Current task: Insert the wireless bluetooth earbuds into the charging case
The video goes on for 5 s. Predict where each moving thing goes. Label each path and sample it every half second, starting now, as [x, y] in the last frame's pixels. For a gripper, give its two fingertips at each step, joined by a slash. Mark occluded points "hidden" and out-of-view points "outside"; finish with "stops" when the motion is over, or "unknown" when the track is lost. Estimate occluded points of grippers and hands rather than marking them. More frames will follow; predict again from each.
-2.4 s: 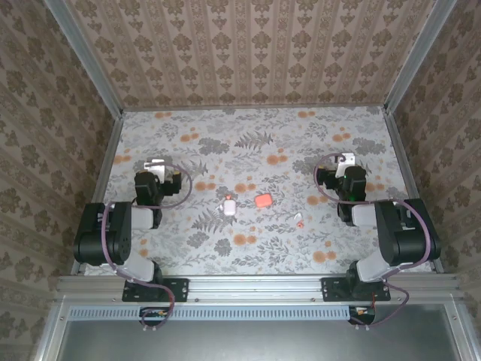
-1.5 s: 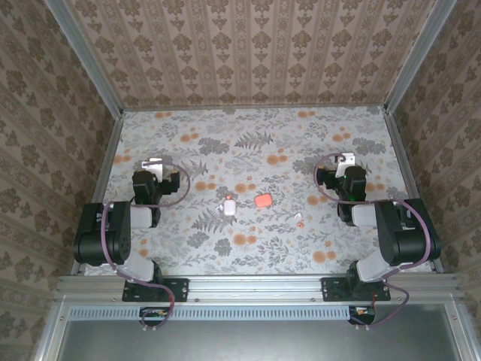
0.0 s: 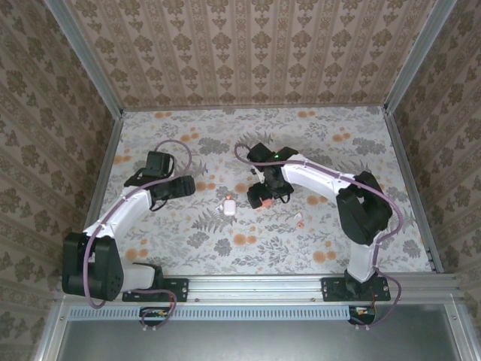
orange charging case: [263, 200] [263, 200] [265, 200] [267, 201] hidden [247, 171] [240, 176] [239, 178] [240, 182] [247, 192] [250, 196]
robot's left gripper: [169, 190]/[190, 187] [171, 194]/[191, 190] [173, 194]/[193, 191] [185, 188]/[203, 188] [212, 183]/[226, 192] [230, 185]/[240, 199] [236, 180]/[247, 194] [234, 176]/[244, 186] [239, 181]/[243, 186] [245, 190]/[248, 197] [251, 194]/[252, 202]
robot's right gripper: [258, 203]/[279, 195] [256, 206]/[275, 197] [258, 204]/[272, 197] [261, 200]/[275, 197] [251, 186]/[262, 188] [244, 172]/[252, 173] [238, 177]/[246, 178] [236, 180]/[243, 182] [237, 181]/[248, 181] [263, 188]/[270, 176] [262, 209]/[263, 190]

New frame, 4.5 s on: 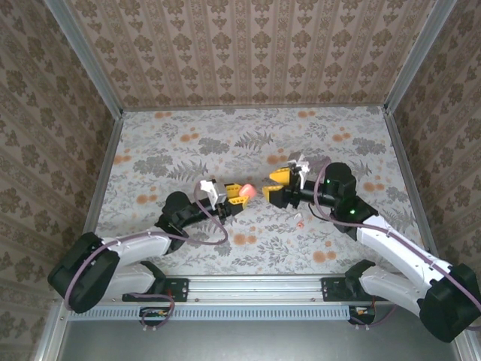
orange charging case: [247, 192] [250, 196] [253, 201] [256, 204] [259, 207] [259, 210] [256, 214] [255, 214] [255, 212] [253, 206] [249, 200]
robot's left gripper: [245, 191]/[248, 197] [251, 194]/[252, 202] [253, 198]/[253, 204] [252, 193]/[254, 207] [249, 195]/[253, 215] [250, 207]/[252, 226] [252, 209]/[253, 224] [253, 211]/[254, 222] [253, 213]/[254, 219] [252, 208]/[252, 213] [246, 203]/[247, 208]
robot's right gripper: [263, 188]/[270, 176] [262, 209]/[263, 190] [258, 207]/[257, 194] [258, 204]/[257, 198] [267, 210]/[267, 205] [262, 213]/[261, 208] [259, 218]/[258, 213] [258, 219]/[257, 214] [259, 217]/[258, 205] [262, 204]/[262, 192] [264, 195]/[267, 182]

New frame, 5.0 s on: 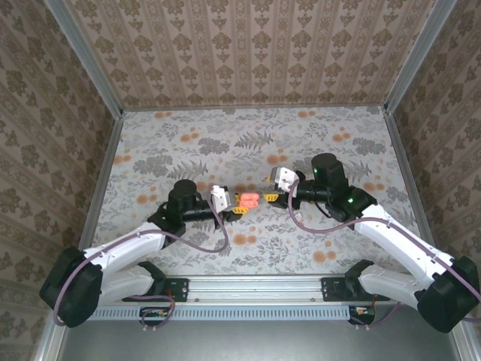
orange charging case: [249, 200] [217, 175] [184, 170] [174, 173] stops
orange earbud: hidden [228, 197] [228, 197] [228, 197] hidden hidden hidden hidden hidden [247, 191] [247, 191]
robot's left gripper: [247, 203]/[248, 208] [219, 179]/[223, 182] [177, 173]/[182, 174] [172, 178]/[177, 178] [170, 178]/[175, 178] [169, 178]/[174, 178] [169, 178]/[173, 178] [171, 179]/[175, 179] stops
robot's right gripper: [264, 195]/[267, 182] [262, 180]/[270, 172] [237, 185]/[247, 179] [222, 195]/[231, 191] [223, 199]/[233, 194] [226, 197]/[233, 193] [227, 196]/[234, 193] [238, 198]/[244, 196] [253, 197]/[261, 195] [243, 185]/[252, 183] [238, 184]/[247, 182]

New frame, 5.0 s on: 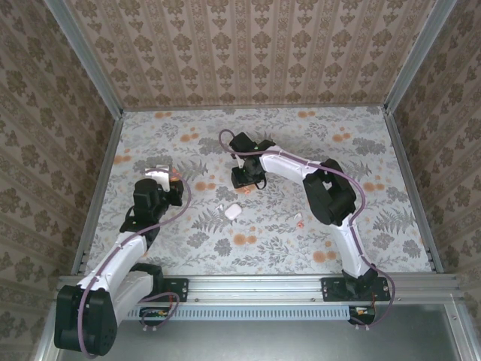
orange charging case: [174, 174] [174, 174] [174, 174] [174, 174] [176, 173] [178, 173] [178, 173] [177, 173] [177, 173] [177, 173] [190, 169]
robot's left gripper: [174, 179]/[178, 180] [174, 179]/[178, 179] [174, 179]/[178, 179] [174, 179]/[178, 179] [176, 179]/[181, 179] [180, 179]/[184, 179] [178, 178]/[183, 179] [178, 178]/[182, 178] [178, 178]/[182, 178] [178, 178]/[182, 178] [190, 175]/[194, 176]
robot's right gripper: [238, 184]/[247, 182] [236, 187]/[244, 185] [234, 194]/[240, 192] [234, 198]/[241, 196] [245, 192]/[256, 194] [242, 187]/[252, 186] [243, 193]/[254, 191] [242, 198]/[252, 196] [242, 199]/[250, 197] [242, 198]/[248, 197] [246, 198]/[252, 197]

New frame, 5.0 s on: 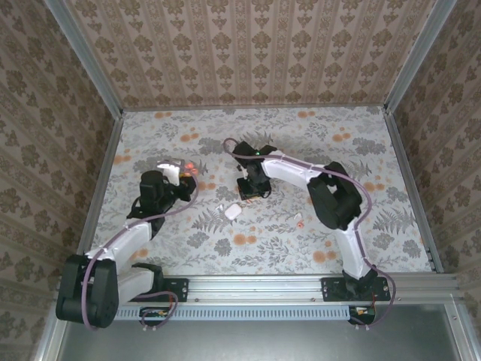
orange charging case: [190, 169] [230, 178] [244, 181] [248, 183] [247, 181] [247, 179] stops
robot's left gripper: [190, 175]/[194, 176] [229, 182]/[232, 185] [244, 185]/[247, 188] [250, 186]/[253, 190] [249, 184]/[252, 188] [249, 183]/[251, 186] stops
robot's right gripper: [246, 198]/[252, 197] [253, 185]/[259, 184] [256, 170]/[261, 168] [250, 170]/[255, 169] [248, 177]/[252, 175] [245, 178]/[249, 177] stops

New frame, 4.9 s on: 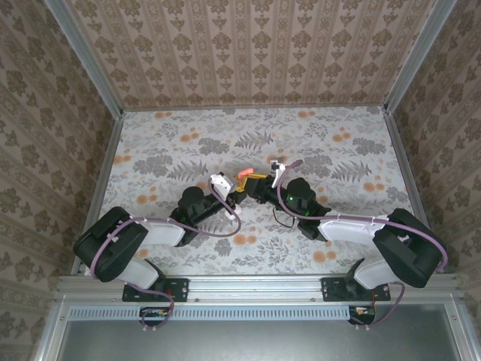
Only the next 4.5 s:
orange charging case: [245, 177] [245, 177] [244, 178] [243, 179] [241, 185] [240, 186] [240, 186] [240, 187] [240, 189] [240, 191]
orange earbud: hidden hidden hidden [247, 180] [246, 186] [245, 187] [245, 187] [244, 188] [244, 190] [244, 192]
robot's left gripper: [246, 181]/[249, 184] [246, 180]/[249, 184] [246, 179]/[249, 183] [244, 183]/[247, 188] [241, 189]/[244, 193] [241, 189]/[243, 194] [241, 189]/[243, 194] [240, 189]/[243, 194] [239, 191]/[242, 196] [239, 195]/[242, 199]
robot's right gripper: [243, 178]/[249, 177] [243, 178]/[249, 176] [244, 177]/[251, 175] [257, 177]/[266, 173] [251, 190]/[260, 180] [244, 192]/[253, 181] [242, 190]/[252, 181] [240, 190]/[250, 181] [246, 193]/[256, 185] [275, 194]/[288, 191]

